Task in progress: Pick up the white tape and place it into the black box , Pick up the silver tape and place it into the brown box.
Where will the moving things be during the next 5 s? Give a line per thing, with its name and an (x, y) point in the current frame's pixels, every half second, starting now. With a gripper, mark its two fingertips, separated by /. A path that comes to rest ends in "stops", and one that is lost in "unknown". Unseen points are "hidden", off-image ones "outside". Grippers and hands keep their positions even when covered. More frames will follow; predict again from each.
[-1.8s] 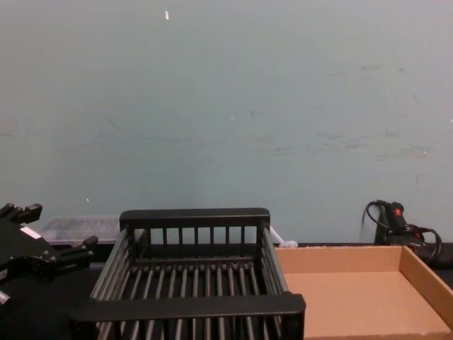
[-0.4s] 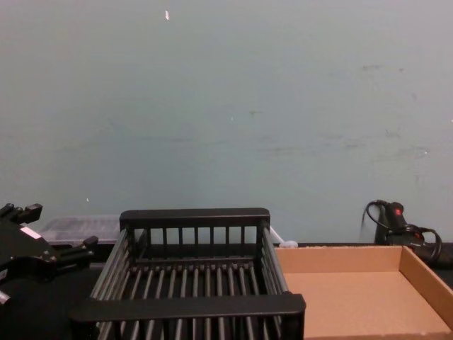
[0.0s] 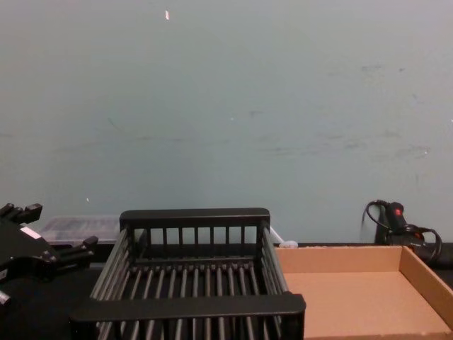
white tape roll: hidden hidden hidden hidden hidden (436, 339) (384, 285) (323, 253) (271, 238) (257, 232) (211, 284)
right gripper: outside outside outside outside outside (446, 322)/(451, 319) (395, 266)/(399, 261) (335, 234)/(340, 230) (284, 219)/(288, 216) (270, 213)/(274, 210) (263, 216)/(281, 205)

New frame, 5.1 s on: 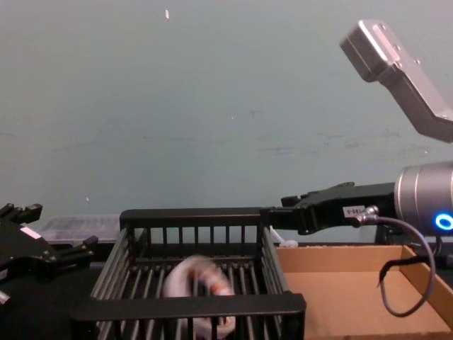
white tape roll: (200, 297) (191, 309) (183, 320) (179, 326) stops
right gripper: (261, 217)/(283, 204) (261, 216)/(293, 199) (261, 216)/(303, 194) (287, 219)/(332, 194) (347, 271)/(387, 236) (342, 296)/(382, 272) (337, 320)/(377, 308) (333, 339)/(372, 337) outside outside outside

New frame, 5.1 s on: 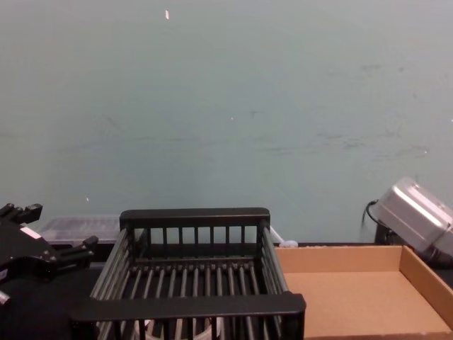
silver tape roll: hidden hidden hidden hidden (354, 339) (359, 324) (369, 299) (376, 279) (374, 288) (371, 323) (371, 323)
right gripper: outside outside outside outside (351, 325)/(356, 321) (357, 310)/(362, 306) (368, 285)/(372, 282) (376, 266)/(380, 262) (374, 267)/(382, 262) (367, 269)/(394, 256) (363, 270)/(409, 252)

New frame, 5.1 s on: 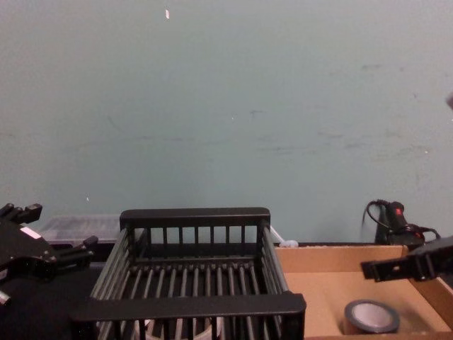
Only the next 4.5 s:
right gripper: (362, 271)/(412, 251) (390, 243)/(447, 213) (428, 273)/(452, 247) stops

